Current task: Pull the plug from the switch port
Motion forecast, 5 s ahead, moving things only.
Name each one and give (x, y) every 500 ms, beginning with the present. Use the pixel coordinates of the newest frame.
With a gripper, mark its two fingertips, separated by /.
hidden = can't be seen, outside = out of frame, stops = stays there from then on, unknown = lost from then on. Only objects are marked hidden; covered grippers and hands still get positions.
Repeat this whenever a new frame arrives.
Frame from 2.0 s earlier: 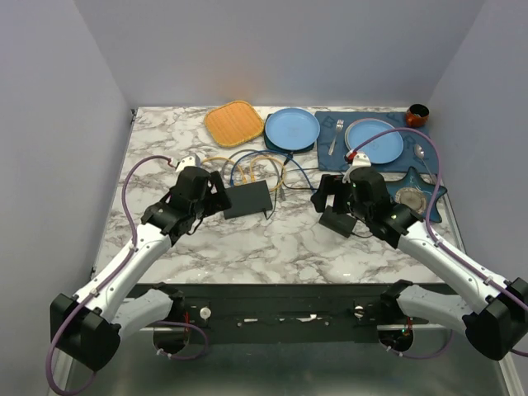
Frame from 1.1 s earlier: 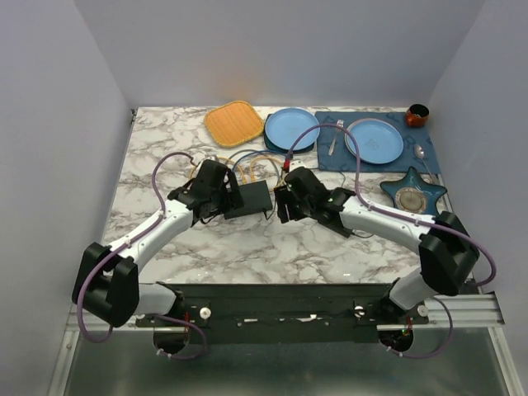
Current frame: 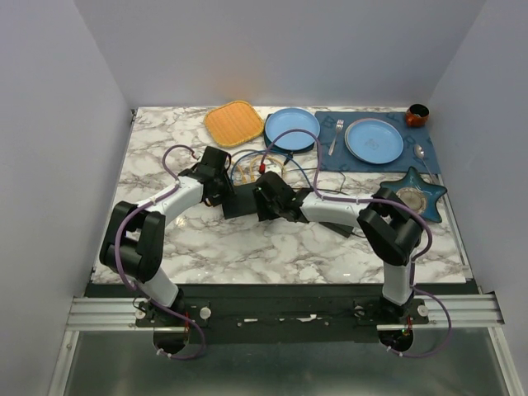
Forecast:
thin black power cord with plug: (285, 195) (285, 195) (285, 195) (285, 195) (285, 195) (285, 196) (286, 198) (290, 202) (294, 206) (299, 212) (300, 215)
robot's left gripper: (226, 201)/(234, 198) (226, 201)/(234, 198) (227, 207)/(235, 203) (243, 215)/(250, 212) (246, 216)/(251, 213) (252, 194)/(256, 191) (258, 196)/(258, 196) (262, 194)/(262, 194) (254, 195)/(254, 195) (236, 195)/(237, 194) (224, 212)/(243, 199)
robot's right gripper: (259, 214)/(272, 210) (262, 212)/(270, 210) (265, 210)/(265, 210) (265, 211)/(265, 211) (265, 213)/(265, 213) (265, 215)/(265, 215) (267, 217)/(267, 217) (272, 223)/(272, 223) (292, 230)/(292, 230) (313, 235)/(313, 235) (304, 235)/(330, 233)

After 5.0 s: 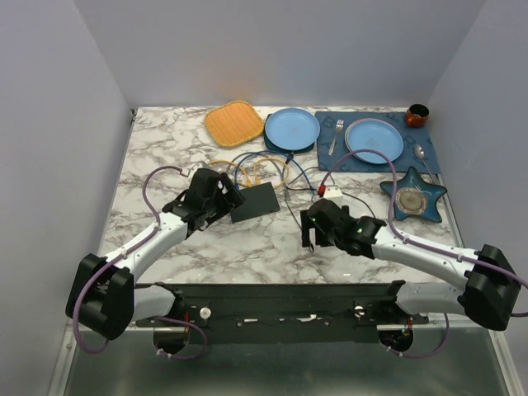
black network switch: (253, 202) (253, 202) (253, 202) (253, 202) (253, 202) (253, 202) (258, 207) (263, 212) (276, 220) (275, 239) (271, 233)
black power adapter: hidden (337, 222) (340, 225) (346, 233) stops
long yellow ethernet cable: (219, 179) (219, 179) (219, 179) (219, 179) (219, 179) (219, 179) (221, 189) (221, 203) (229, 211) (251, 213) (245, 208)
short yellow looped ethernet cable: (271, 174) (271, 174) (271, 174) (271, 174) (271, 174) (271, 174) (269, 177) (264, 179) (274, 185) (301, 218) (295, 205)
blue ethernet cable: (275, 168) (275, 168) (275, 168) (275, 168) (275, 168) (275, 168) (274, 170) (270, 173) (276, 176) (297, 188) (292, 183)
gray ethernet cable: (257, 172) (257, 172) (257, 172) (257, 172) (257, 172) (257, 172) (257, 175) (257, 179) (266, 184) (278, 194) (275, 189)
robot's left gripper: (224, 212)/(243, 199) (222, 228)/(241, 215) (220, 231)/(239, 218) (214, 227)/(232, 213) (214, 198)/(227, 187) (221, 193)/(231, 186) (232, 201)/(235, 199) (239, 213)/(239, 213) (254, 221)/(254, 221) (253, 214)/(254, 214) (235, 212)/(242, 209)
robot's right gripper: (304, 235)/(330, 232) (317, 212)/(344, 213) (323, 213)/(348, 214) (336, 216)/(360, 221) (302, 199)/(302, 199) (280, 218)/(280, 218) (273, 218)/(273, 218) (277, 226)/(277, 226) (291, 234)/(291, 234) (292, 204)/(292, 204) (296, 208)/(296, 208)

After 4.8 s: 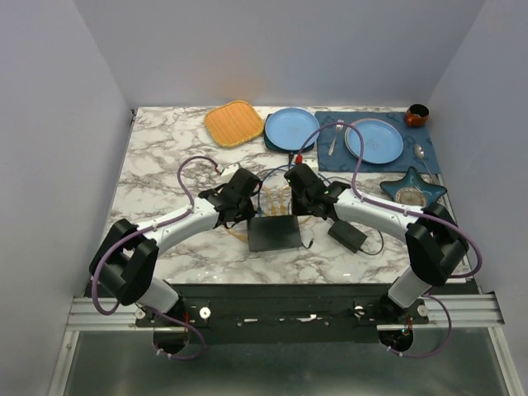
black network switch: (274, 233) (268, 233) (266, 233) (266, 233) (264, 235) (257, 232) (257, 230) (256, 229) (254, 227) (252, 212) (250, 195)
thin black power cord with plug: (304, 218) (301, 217) (300, 216) (300, 216) (300, 214) (294, 200) (279, 191) (271, 188) stops
long yellow ethernet cable: (248, 208) (241, 208) (238, 208) (238, 208) (235, 210) (216, 237) (233, 261) (236, 266) (236, 265) (260, 250) (278, 228)
short yellow looped ethernet cable: (297, 205) (292, 204) (290, 204) (290, 204) (287, 203) (245, 199) (224, 224) (218, 225) (216, 224) (220, 229) (227, 230)
blue ethernet cable: (293, 183) (292, 184) (291, 184) (291, 184) (290, 186) (242, 191) (203, 237) (197, 246) (198, 245) (211, 250) (227, 255)
gray ethernet cable: (276, 190) (274, 189) (272, 189) (272, 189) (271, 191) (238, 199) (221, 237) (218, 245) (218, 244) (230, 242) (241, 236)
robot's left gripper: (249, 213)/(250, 212) (231, 220)/(242, 215) (239, 191)/(251, 187) (251, 200)/(263, 198) (257, 214)/(263, 213) (246, 222)/(249, 222) (234, 232)/(242, 230) (220, 213)/(228, 210) (217, 221)/(224, 218) (226, 225)/(232, 223) (233, 217)/(239, 214)
robot's right gripper: (296, 208)/(296, 208) (295, 208)/(295, 208) (303, 222)/(303, 222) (294, 241)/(294, 241) (283, 252)/(283, 252) (274, 238)/(274, 238) (259, 200)/(259, 200) (267, 241)/(267, 241) (267, 257)/(267, 257) (282, 223)/(282, 223) (271, 184)/(271, 184)

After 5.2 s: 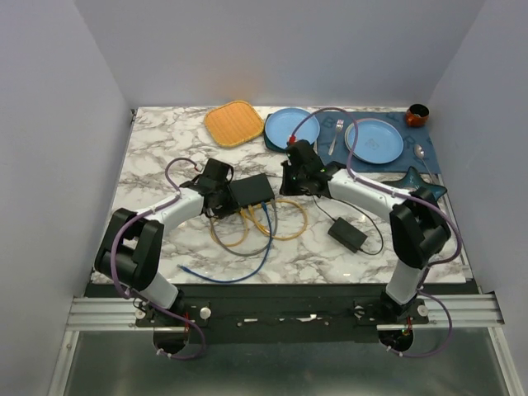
black network switch: (250, 191) (250, 191) (250, 191) (253, 192) (255, 197) (258, 201) stops
long yellow ethernet cable: (280, 220) (280, 220) (279, 220) (280, 229) (282, 238) (287, 244) (287, 244) (287, 244) (287, 244) (284, 247) (291, 249)
gray ethernet cable: (243, 233) (243, 233) (243, 233) (243, 235) (243, 239) (245, 244) stops
robot's left gripper: (233, 212)/(239, 209) (233, 208)/(241, 205) (234, 211)/(241, 208) (235, 209)/(242, 205) (235, 204)/(242, 200) (234, 204)/(241, 200) (232, 217)/(239, 213) (238, 219)/(244, 215) stops
robot's right gripper: (281, 192)/(282, 192) (286, 206)/(300, 206) (297, 208)/(300, 208) (305, 219)/(305, 219) (309, 241)/(309, 241) (309, 242)/(326, 237) (288, 235)/(301, 228) (287, 232)/(291, 231) (291, 238)/(306, 232) (296, 232)/(301, 231) (322, 241)/(322, 241)

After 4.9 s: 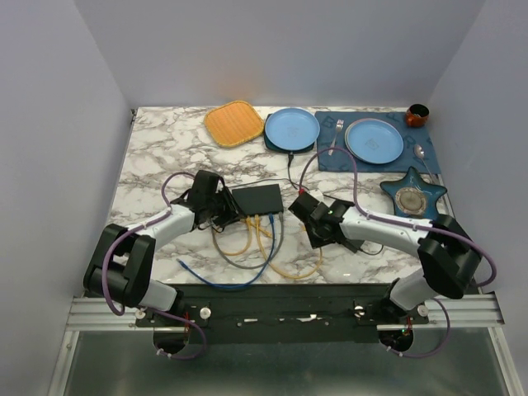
robot's left gripper: (240, 220)/(246, 216) (239, 215)/(246, 210) (222, 204)/(243, 193) (222, 219)/(238, 212) (213, 226)/(230, 221) (213, 224)/(222, 223) (218, 224)/(230, 223) (223, 225)/(223, 225) (215, 223)/(215, 223) (220, 227)/(224, 226) (251, 201)/(259, 199)
robot's right gripper: (319, 242)/(319, 242) (320, 248)/(337, 244) (286, 219)/(306, 217) (287, 208)/(295, 207) (285, 207)/(293, 207) (285, 208)/(292, 207) (283, 208)/(290, 207) (283, 208)/(290, 208) (279, 211)/(286, 210) (265, 218)/(273, 217) (280, 225)/(289, 225)

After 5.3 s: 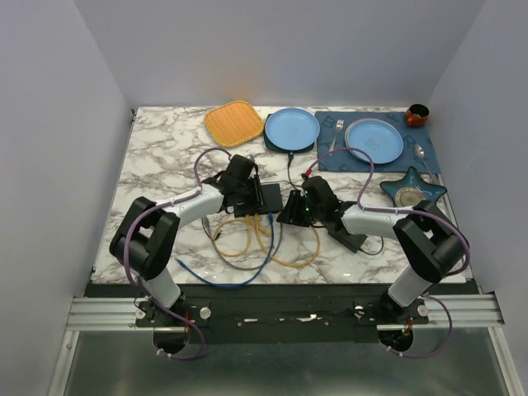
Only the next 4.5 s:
robot's left gripper: (258, 207)/(265, 205) (251, 202)/(257, 200) (252, 197)/(258, 195) (258, 197)/(264, 194) (258, 198)/(264, 195) (259, 201)/(264, 198) stops
robot's right gripper: (277, 220)/(285, 222) (268, 223)/(274, 225) (271, 220)/(282, 224) (296, 221)/(309, 224) (302, 208)/(316, 209) (292, 205)/(311, 204) (296, 209)/(303, 208) (312, 229)/(312, 229) (308, 254)/(327, 249) (277, 218)/(291, 216)

